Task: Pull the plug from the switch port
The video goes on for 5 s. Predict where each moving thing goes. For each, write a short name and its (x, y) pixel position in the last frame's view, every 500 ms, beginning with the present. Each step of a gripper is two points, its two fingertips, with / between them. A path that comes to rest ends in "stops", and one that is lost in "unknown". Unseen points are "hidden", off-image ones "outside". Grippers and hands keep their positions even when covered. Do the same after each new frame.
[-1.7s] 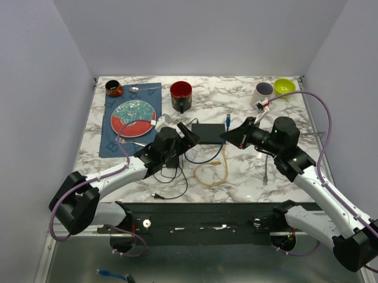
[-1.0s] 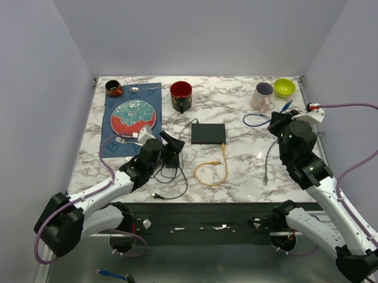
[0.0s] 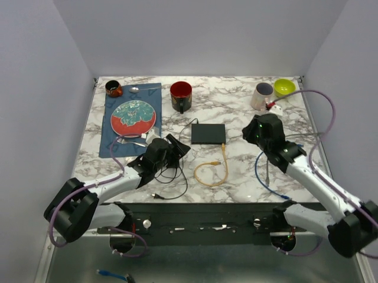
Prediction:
yellow ethernet cable: (211, 169) (211, 169) (211, 169) (208, 168) (202, 168) stops
robot's left gripper: (179, 155)/(189, 147) (192, 155)/(201, 149) (202, 149)/(210, 144) (205, 143)/(212, 138) (194, 142)/(203, 136) (206, 148)/(213, 142) (211, 149)/(218, 144) (213, 151)/(220, 147) (215, 151)/(219, 148) (217, 151)/(220, 148) (219, 150)/(220, 149)
robot's right gripper: (244, 129)/(248, 130) (218, 112)/(218, 112) (212, 110)/(212, 110) (217, 127)/(217, 127) (227, 115)/(227, 115) (219, 137)/(219, 137) stops

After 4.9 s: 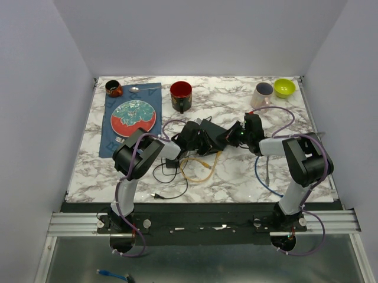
yellow ethernet cable: (200, 167) (200, 168) (201, 168) (201, 168) (201, 168) (201, 168) (201, 168) (201, 167) (204, 168) (218, 155) (253, 136)
robot's left gripper: (219, 150)/(220, 149) (221, 149)/(221, 149) (221, 149)/(221, 149) (222, 149)/(222, 149) (222, 149)/(222, 149) (221, 149)/(221, 149) (218, 154)/(218, 154) (220, 139)/(220, 139) (222, 139)/(222, 139) (213, 138)/(223, 135) (194, 143)/(204, 137)
robot's right gripper: (218, 138)/(218, 138) (218, 137)/(218, 137) (227, 137)/(227, 137) (229, 147)/(229, 147) (226, 151)/(226, 151) (225, 151)/(225, 151) (226, 148)/(226, 148) (221, 139)/(229, 142) (217, 158)/(223, 159) (227, 150)/(227, 150) (283, 121)/(283, 121)

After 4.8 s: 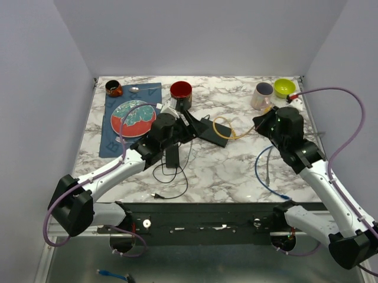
black network switch: (213, 133) (213, 133) (213, 133) (213, 133) (213, 133) (213, 133) (212, 136) (209, 144) (209, 144) (209, 144) (206, 144)
yellow ethernet cable: (238, 127) (276, 150) (267, 148) (269, 157) stops
robot's left gripper: (198, 131)/(208, 126) (193, 147)/(203, 142) (189, 149)/(197, 143) (190, 152)/(198, 147) (196, 146)/(201, 143) (197, 145)/(201, 142) (197, 139)/(201, 137) (194, 137)/(199, 134) (198, 136)/(205, 133) (196, 160)/(203, 157) (193, 157)/(200, 154)
robot's right gripper: (257, 119)/(257, 119) (287, 127)/(299, 142) (255, 122)/(258, 124) (256, 120)/(267, 128) (236, 121)/(236, 121) (228, 121)/(228, 121) (223, 137)/(223, 137) (220, 150)/(220, 150) (232, 136)/(232, 136) (233, 138)/(233, 138) (226, 145)/(226, 145)

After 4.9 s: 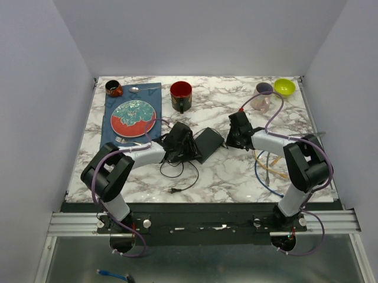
robot's left gripper: (195, 157)/(201, 155) (190, 147)/(196, 144) (192, 132)/(200, 128) (199, 139)/(206, 136) (199, 143)/(206, 141) (200, 144)/(206, 141) (199, 145)/(206, 142) (196, 147)/(203, 144) (198, 151)/(205, 149) (207, 164)/(213, 162) (208, 158)/(208, 158)
robot's right gripper: (227, 144)/(227, 144) (227, 147)/(227, 147) (225, 144)/(233, 144) (221, 140)/(228, 138) (222, 147)/(229, 145) (220, 147)/(227, 145) (220, 145)/(223, 143) (220, 145)/(221, 145) (217, 151)/(218, 151) stops

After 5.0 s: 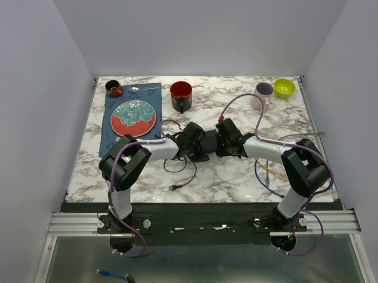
black network switch: (205, 143) (205, 143) (205, 144) (205, 145) (206, 148) (205, 152) (206, 157) stops
robot's left gripper: (208, 158)/(208, 158) (206, 156)/(206, 156) (198, 144)/(202, 142) (205, 145)/(206, 145) (208, 144)/(209, 144) (209, 144)/(209, 143) (200, 145)/(205, 143) (198, 157)/(211, 159) (200, 160)/(212, 166) (204, 158)/(215, 163) (205, 156)/(215, 159)
robot's right gripper: (217, 153)/(218, 153) (217, 154)/(218, 154) (217, 154)/(217, 154) (216, 156)/(217, 155) (218, 160)/(218, 160) (216, 165)/(216, 165) (217, 170)/(218, 170) stops

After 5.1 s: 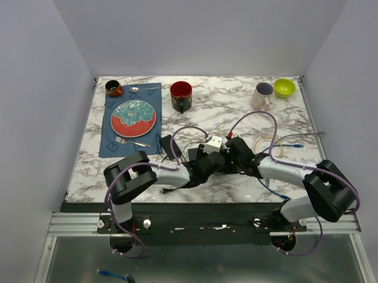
black power adapter with cord: (172, 151) (172, 151) (172, 151) (172, 151) (173, 151) (173, 151) (173, 151) (173, 151) (173, 151) (175, 149) (181, 144)
robot's left gripper: (205, 156)/(215, 159) (206, 155)/(215, 157) (206, 153)/(215, 155) (192, 153)/(202, 154) (181, 149)/(193, 149) (160, 155)/(177, 151) (152, 160)/(168, 154) (146, 165)/(164, 157) (144, 167)/(161, 158) stops
robot's right gripper: (220, 170)/(220, 170) (220, 171)/(220, 171) (218, 177)/(219, 177) (233, 158)/(234, 158) (241, 123)/(242, 123) (190, 123)/(191, 123) (168, 140)/(169, 139) (176, 145)/(189, 139) (167, 148)/(180, 139) (170, 152)/(181, 145) (180, 143)/(192, 137)

